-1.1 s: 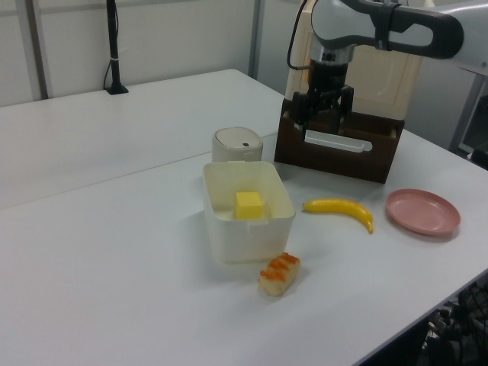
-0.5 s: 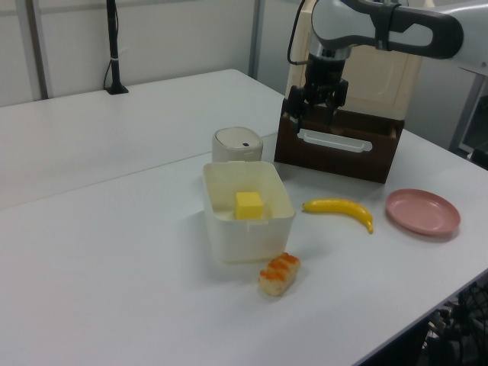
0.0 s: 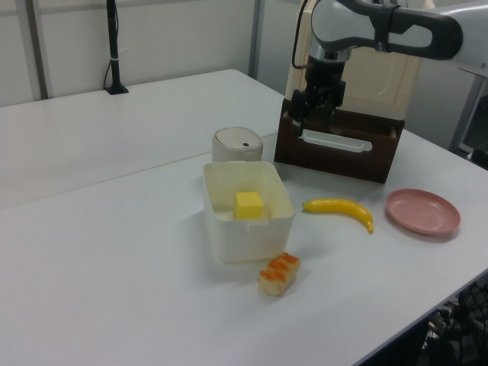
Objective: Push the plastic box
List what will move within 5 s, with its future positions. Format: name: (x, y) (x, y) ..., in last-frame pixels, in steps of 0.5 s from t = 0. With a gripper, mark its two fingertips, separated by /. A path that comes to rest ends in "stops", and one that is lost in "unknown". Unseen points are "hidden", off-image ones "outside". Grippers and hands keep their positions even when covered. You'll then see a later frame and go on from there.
translucent plastic box: (248, 211) (248, 211) (248, 211) (248, 211) (248, 211) (248, 211) (248, 211) (248, 211) (248, 211) (240, 211) (222, 211)
yellow cube: (249, 207) (249, 207) (249, 207) (249, 207) (249, 207) (249, 207) (249, 207) (249, 207) (249, 207) (242, 207) (225, 207)
gripper: (324, 125)/(298, 134) (318, 137)/(310, 152) (310, 143)/(306, 162) (305, 150)/(304, 171) (305, 159)/(312, 180) (306, 166)/(313, 186) (305, 171)/(312, 191) (299, 181)/(307, 201) (291, 186)/(299, 206) (279, 188)/(288, 209) (260, 184)/(268, 207)

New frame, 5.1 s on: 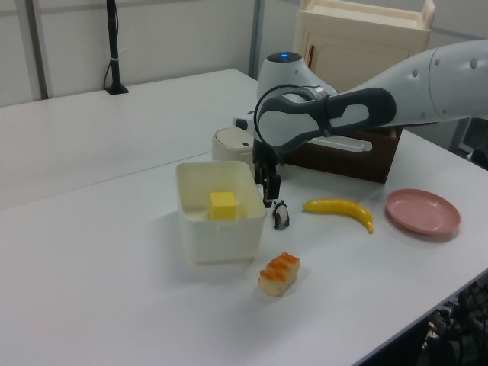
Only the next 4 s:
translucent plastic box: (220, 211) (202, 212) (187, 212) (180, 212) stops
yellow cube: (223, 207) (207, 207) (194, 207) (187, 207) stops
gripper: (259, 184)/(266, 206) (243, 184)/(249, 208) (227, 188)/(232, 212) (221, 182)/(225, 207) (243, 164)/(246, 188) (304, 121)/(303, 143) (323, 124)/(307, 142) (327, 136)/(298, 146) (336, 134)/(306, 140)

